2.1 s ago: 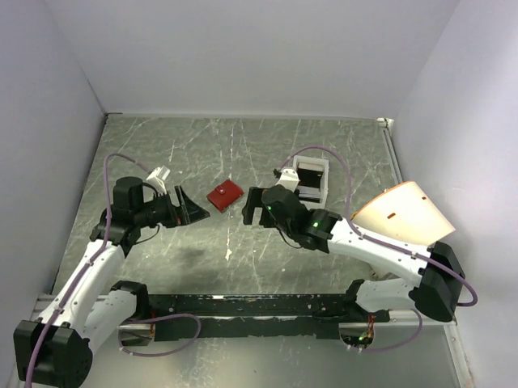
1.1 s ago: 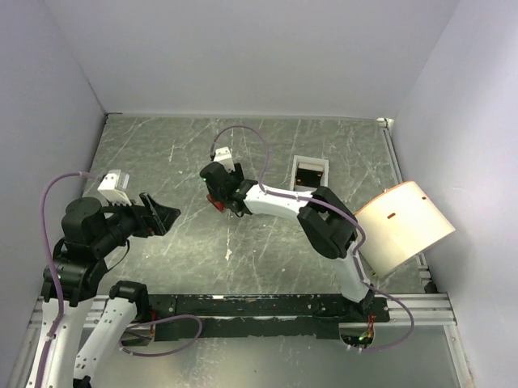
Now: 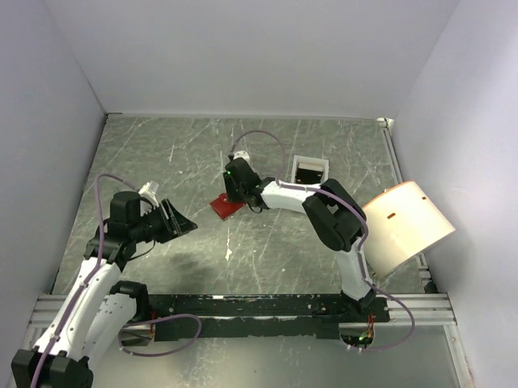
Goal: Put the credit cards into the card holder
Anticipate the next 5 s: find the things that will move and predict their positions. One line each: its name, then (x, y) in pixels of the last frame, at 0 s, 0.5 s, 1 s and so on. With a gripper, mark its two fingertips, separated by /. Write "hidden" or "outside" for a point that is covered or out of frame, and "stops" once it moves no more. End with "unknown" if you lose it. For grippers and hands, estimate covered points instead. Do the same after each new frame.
red card holder: (227, 204) (240, 232) (233, 266) (237, 271) (239, 270) (244, 260) (244, 255) stops
robot's left gripper: (188, 229)/(196, 225) (201, 241)/(207, 236) (212, 251)/(218, 246) (213, 268)/(222, 263) (221, 275)/(225, 272) (230, 256)/(230, 256) (225, 251)/(227, 250) (227, 267)/(227, 267) (230, 254)/(230, 254) (230, 251)/(231, 251) (234, 249)/(235, 249)
robot's right gripper: (230, 196)/(240, 193) (246, 225)/(254, 224) (240, 261)/(248, 261) (250, 263)/(258, 262) (247, 259)/(256, 254) (246, 262)/(254, 256) (254, 241)/(262, 237) (261, 243)/(270, 240) (255, 259)/(263, 256) (248, 250)/(257, 247) (240, 248)/(249, 245)

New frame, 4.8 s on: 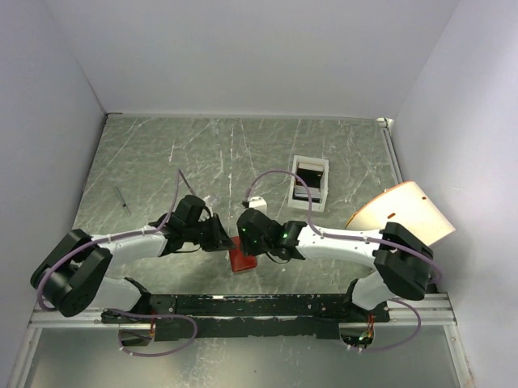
robot's left gripper: (234, 246)/(235, 246) (234, 251)/(235, 250) (234, 251)/(234, 251) (233, 251)/(234, 251) (234, 252)/(235, 252) (228, 246)/(237, 243) (216, 238)/(228, 234) (212, 247)/(225, 243) (215, 250)/(226, 246) (220, 250)/(228, 248) (222, 252)/(230, 249)
robot's right gripper: (241, 247)/(250, 245) (240, 250)/(250, 247) (244, 248)/(250, 247) (247, 248)/(248, 247) (255, 246)/(256, 246) (258, 241)/(259, 240) (249, 235)/(250, 235) (250, 233)/(251, 233) (263, 233)/(264, 233) (279, 238)/(280, 238) (285, 243)/(286, 243)

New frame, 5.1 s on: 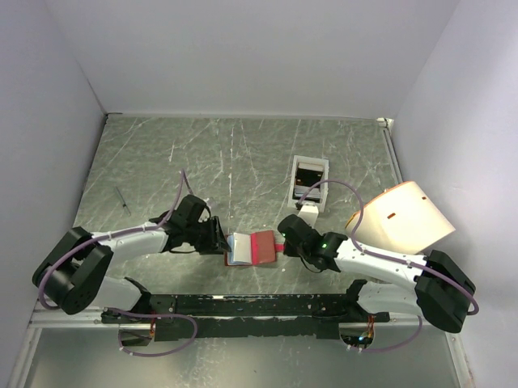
robot's left gripper: (223, 251)/(230, 249) (226, 250)/(233, 248) (232, 241)/(239, 239) (230, 234)/(242, 230) (234, 236)/(247, 232) (235, 239)/(247, 235) (233, 239)/(246, 235) (233, 238)/(246, 234) (237, 241)/(249, 236) (250, 244)/(259, 239) (261, 239)/(269, 234)

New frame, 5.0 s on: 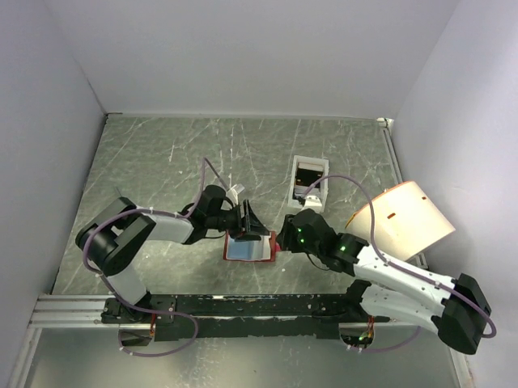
red card holder: (249, 246) (249, 246) (249, 246) (250, 246) (251, 247) (251, 247) (251, 246) (246, 242) (241, 239) stops
robot's left gripper: (261, 239)/(269, 234) (266, 236)/(275, 232) (267, 239)/(276, 234) (263, 226)/(274, 221) (224, 226)/(237, 220) (220, 249)/(233, 243) (228, 249)/(233, 246) (223, 239)/(223, 239) stops
robot's right gripper: (278, 238)/(288, 238) (263, 242)/(271, 241) (254, 249)/(262, 247) (262, 249)/(268, 248) (272, 252)/(278, 251) (273, 250)/(277, 250) (273, 250)/(277, 250) (263, 244)/(267, 244) (255, 241)/(262, 239) (260, 205)/(270, 202) (281, 172)/(290, 168)

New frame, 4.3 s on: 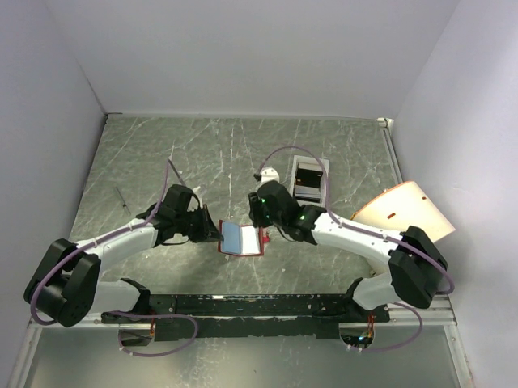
robot's right gripper: (251, 215)/(259, 212) (270, 179)/(280, 175) (302, 168)/(311, 163) (305, 179)/(313, 171) (305, 171)/(310, 163) (307, 173)/(311, 166) (310, 169)/(313, 164) (311, 168)/(312, 166) (311, 166)/(312, 165) (314, 161)/(314, 160) (295, 162)/(295, 162)

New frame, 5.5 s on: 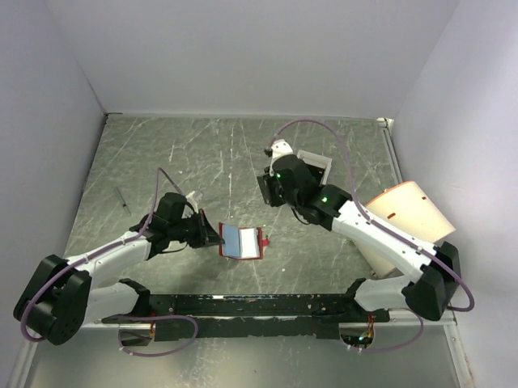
black credit card: (264, 189) (249, 227) (247, 235) (252, 238) (249, 238) (247, 238) (246, 239) (247, 241) (248, 244) (247, 246) (246, 247)
robot's left gripper: (223, 241)/(223, 241) (219, 248)/(221, 247) (213, 252)/(219, 250) (215, 252)/(215, 252) stops
robot's right gripper: (267, 190)/(268, 189) (254, 225)/(255, 225) (251, 233)/(252, 233) (257, 236)/(258, 236) (253, 236)/(254, 236) (250, 235)/(251, 235) (249, 236)/(250, 236) (254, 239)/(254, 239) (255, 240)/(256, 240) (254, 244)/(255, 244) (252, 245)/(252, 245)

